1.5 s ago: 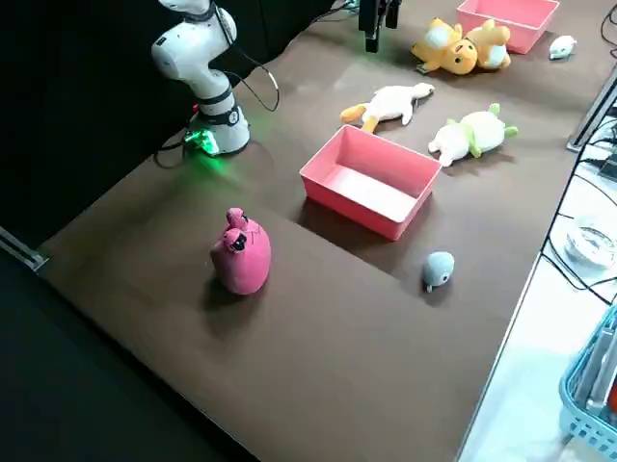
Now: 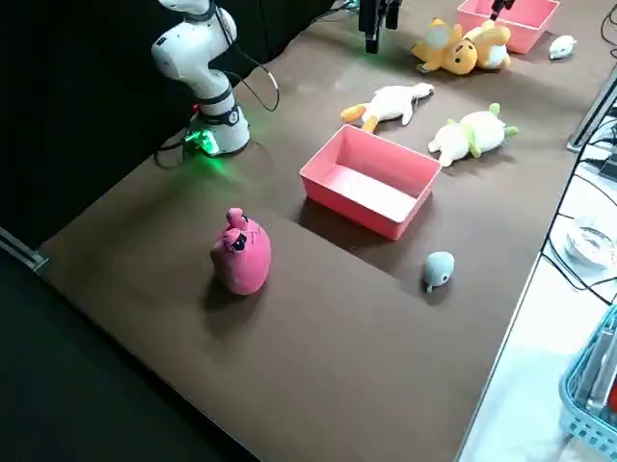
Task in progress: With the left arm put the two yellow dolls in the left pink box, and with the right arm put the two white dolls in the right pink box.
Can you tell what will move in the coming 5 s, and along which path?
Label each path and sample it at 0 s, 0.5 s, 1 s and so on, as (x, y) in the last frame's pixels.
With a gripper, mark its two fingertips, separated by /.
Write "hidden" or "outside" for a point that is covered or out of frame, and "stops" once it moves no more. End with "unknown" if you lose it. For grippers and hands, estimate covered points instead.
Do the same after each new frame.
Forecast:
white plush doll with green limbs: (472, 135) (472, 135) (472, 135) (472, 135) (472, 135) (472, 135) (470, 134) (470, 135) (470, 136) (467, 130) (461, 110)
small yellow plush doll: (489, 45) (492, 41) (495, 37) (497, 33) hidden hidden (483, 2) (488, 3) (494, 5) (498, 6) (501, 9)
robot's left gripper: (495, 19)/(509, 9) (493, 36)/(507, 27) (492, 43)/(501, 39) (501, 28)/(501, 28) outside outside outside outside (501, 1)/(510, 2) outside (483, 6)/outside
robot's right gripper: (372, 52)/(389, 30) (390, 66)/(401, 44) (416, 77)/(415, 57) (436, 99)/(431, 80) (486, 117)/(476, 99) (481, 141)/(470, 124) (480, 138)/(464, 121) (469, 137)/(452, 120) (466, 140)/(454, 127) (462, 142)/(460, 138) (459, 118)/(457, 116)

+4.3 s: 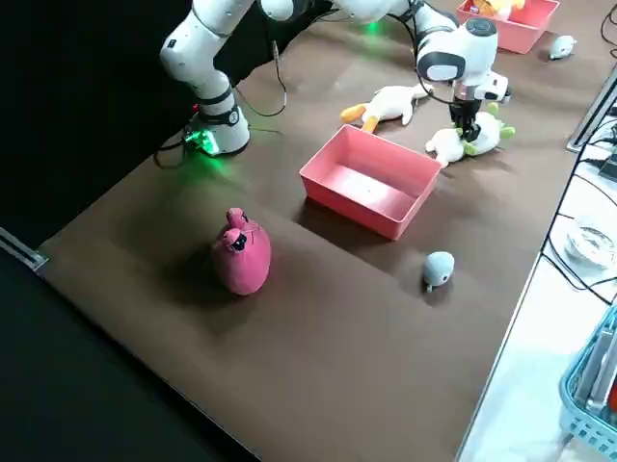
white plush doll with green limbs: (469, 137) (463, 117) (453, 102) (416, 123) (379, 144) (354, 159) stops
large yellow plush doll: (444, 50) (444, 50) (444, 50) (444, 50) (443, 50) (443, 49) (443, 48) (450, 34) hidden hidden hidden
robot's left gripper: outside outside (471, 25)/(477, 13) (460, 36)/(467, 26) (452, 39)/(460, 33) (448, 41)/(454, 39) (453, 37)/(454, 37) (457, 21)/(458, 21) (474, 1)/(475, 0) outside outside
robot's right gripper: (463, 141)/(458, 136) (459, 132)/(457, 129) (442, 96)/(440, 93) (379, 124)/(377, 122) (355, 152)/(353, 150) (348, 158)/(346, 156) (352, 164)/(340, 154) (372, 131)/(350, 111) (387, 93)/(370, 76) (391, 88)/(379, 73) (395, 100)/(383, 86)

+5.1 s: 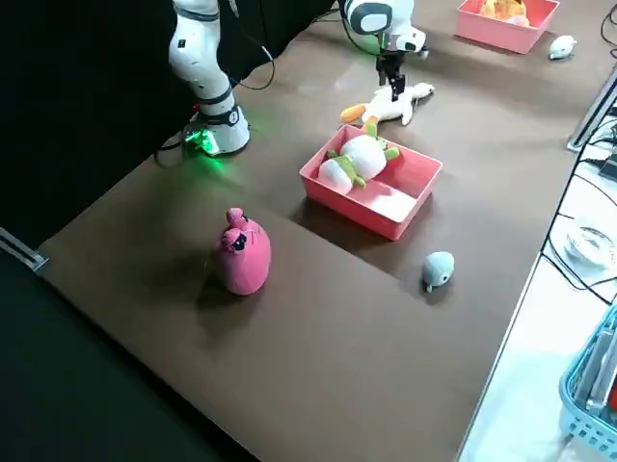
white plush goose: (389, 104) (389, 104) (397, 98) (397, 115) (393, 140) (390, 164) (390, 172) (389, 179) (389, 186) stops
robot's right gripper: (394, 101)/(383, 87) (391, 101)/(387, 96) (395, 97)/(393, 94) (410, 83)/(409, 80) (401, 122)/(400, 119) (390, 155)/(390, 153) (384, 187)/(384, 185) (387, 187)/(387, 170) (392, 134)/(394, 110) (373, 65)/(384, 41) (345, 51)/(360, 29)

